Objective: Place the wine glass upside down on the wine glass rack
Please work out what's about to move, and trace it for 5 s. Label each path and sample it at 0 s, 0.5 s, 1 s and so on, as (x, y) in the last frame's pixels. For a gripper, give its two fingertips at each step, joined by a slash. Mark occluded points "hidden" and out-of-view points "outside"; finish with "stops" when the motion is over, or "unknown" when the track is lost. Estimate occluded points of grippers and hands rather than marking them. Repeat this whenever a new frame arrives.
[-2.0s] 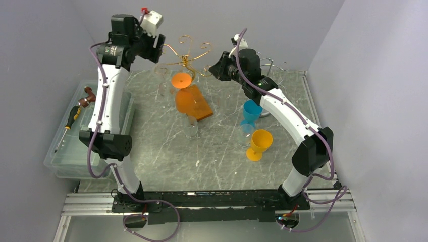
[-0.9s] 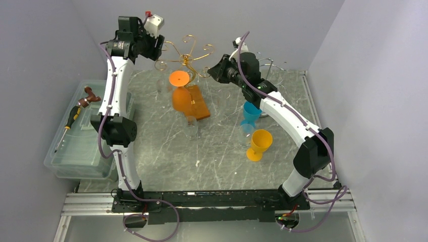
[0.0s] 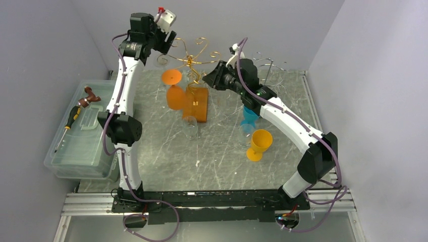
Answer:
robot's left gripper: (156, 34)/(170, 44) (153, 32)/(171, 45) (151, 32)/(168, 46) (148, 31)/(167, 44) (145, 34)/(164, 45) (138, 33)/(158, 44) (117, 10)/(140, 21) (173, 32)/(191, 47) (181, 51)/(196, 62) (184, 56)/(194, 61) (186, 60)/(193, 65)
robot's right gripper: (203, 79)/(206, 79) (207, 78)/(212, 78) (207, 78)/(210, 78) (206, 78)/(208, 78) (206, 78)/(208, 78) (207, 78)/(209, 78) (206, 78)/(212, 79) (211, 78)/(220, 79) (219, 71)/(228, 72) (220, 56)/(227, 58) (215, 53)/(220, 55)

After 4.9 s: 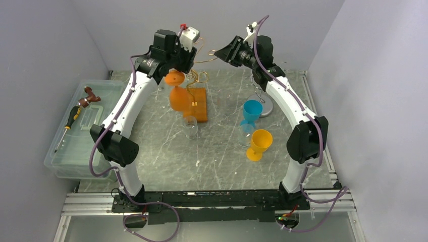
orange wine glass: (177, 92) (175, 90) (172, 88) (171, 87) (169, 86) (166, 75) (164, 68) (165, 65) (166, 69) stops
clear wine glass: (161, 76) (162, 73) (163, 72) (165, 69) (168, 66) (183, 63) (181, 59) (181, 59) (184, 61) stops
robot's left gripper: (186, 60)/(193, 65) (187, 61)/(192, 65) (184, 60)/(190, 63) (185, 60)/(190, 64) (187, 61)/(192, 64) (188, 59)/(192, 62) (176, 48)/(180, 50) (181, 50)/(184, 53) (185, 55)/(189, 57) (189, 59)/(193, 62) (189, 60)/(193, 62)
robot's right gripper: (216, 53)/(220, 55) (217, 53)/(218, 53) (215, 55)/(215, 56) (215, 59)/(216, 60) (216, 64)/(217, 64) (212, 71)/(213, 71) (199, 103)/(199, 103) (207, 93)/(208, 93) (214, 74)/(220, 75) (210, 67)/(216, 69) (209, 67)/(212, 68)

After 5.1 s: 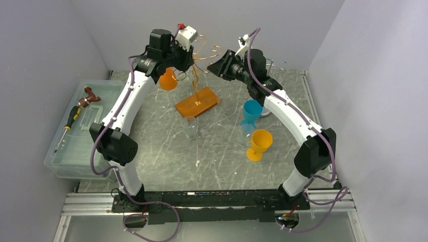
robot's left gripper: (190, 60)/(193, 62) (182, 56)/(196, 65) (181, 53)/(193, 60) (188, 57)/(197, 62) (191, 58)/(198, 62) (192, 59)/(200, 64) (189, 57)/(204, 67) (181, 48)/(197, 61) (179, 60)/(194, 73) stops
robot's right gripper: (208, 67)/(213, 69) (209, 67)/(212, 68) (210, 68)/(212, 69) (208, 68)/(210, 69) (206, 71)/(208, 72) (205, 75)/(208, 76) (207, 78)/(209, 79) (207, 76)/(209, 77) (206, 74)/(209, 76) (205, 73)/(210, 74) (210, 69)/(216, 71)

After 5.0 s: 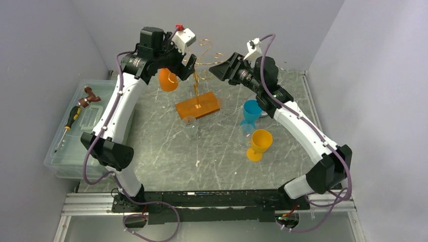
clear champagne flute: (223, 109) (223, 109) (223, 109) (223, 109) (223, 109) (223, 109) (222, 108) (219, 107) (213, 95) (204, 81) (197, 74)
robot's left gripper: (180, 56)/(195, 71) (166, 59)/(183, 73) (142, 71)/(161, 82) (144, 74)/(163, 84) (145, 74)/(164, 84) (146, 74)/(165, 84) (147, 75)/(166, 84) (151, 78)/(168, 87) (158, 83)/(173, 93) (167, 91)/(177, 98) (172, 87)/(178, 91)
robot's right gripper: (211, 68)/(218, 70) (228, 84)/(243, 87) (203, 123)/(220, 119) (224, 98)/(236, 97) (225, 94)/(236, 94) (223, 95)/(233, 95) (227, 95)/(228, 95) (234, 94)/(234, 94) (239, 84)/(239, 84) (228, 63)/(228, 63) (222, 63)/(222, 63)

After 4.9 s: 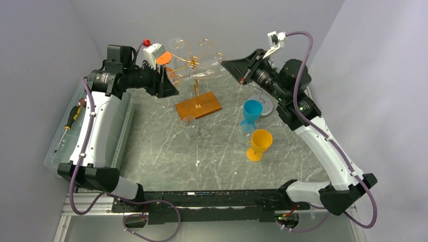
clear champagne flute: (198, 72) (192, 80) (186, 89) (180, 93) (179, 94) (179, 95) (181, 94) (183, 96) (193, 94) (193, 96) (183, 100)
robot's left gripper: (172, 88)/(179, 92) (172, 85)/(172, 85) (161, 71)/(162, 72) (158, 67)/(158, 68) (162, 66)/(162, 67) (165, 68)/(165, 69) (158, 51)/(169, 78) (152, 60)/(166, 81) (155, 92)/(170, 104) (167, 96)/(169, 98) (165, 87)/(165, 87)
robot's right gripper: (224, 61)/(224, 61) (219, 72)/(219, 72) (217, 91)/(231, 87) (207, 90)/(221, 82) (179, 107)/(192, 96) (181, 116)/(191, 108) (185, 103)/(195, 97) (186, 107)/(196, 101) (197, 99)/(206, 92) (198, 100)/(206, 93) (188, 118)/(201, 107)

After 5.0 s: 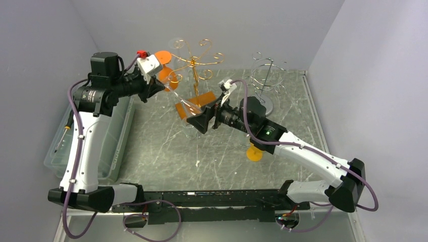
clear champagne flute: (183, 100) (180, 101) (180, 100) (182, 97) (187, 93) (189, 90) (189, 89) (188, 88) (187, 88) (186, 86) (188, 90)
robot's left gripper: (165, 86)/(165, 86) (163, 83)/(163, 83) (166, 81)/(166, 81) (170, 79)/(170, 80) (167, 64)/(174, 91) (154, 57)/(170, 80) (148, 65)/(166, 86) (150, 69)/(167, 90) (151, 70)/(167, 90) (152, 71)/(167, 92) (156, 63)/(169, 76)
robot's right gripper: (187, 118)/(201, 107) (177, 122)/(189, 109) (182, 124)/(190, 116) (180, 118)/(190, 106) (186, 114)/(194, 106) (191, 105)/(200, 99) (186, 103)/(195, 98) (183, 105)/(192, 99) (183, 105)/(191, 98) (184, 100)/(193, 95) (189, 106)/(198, 100)

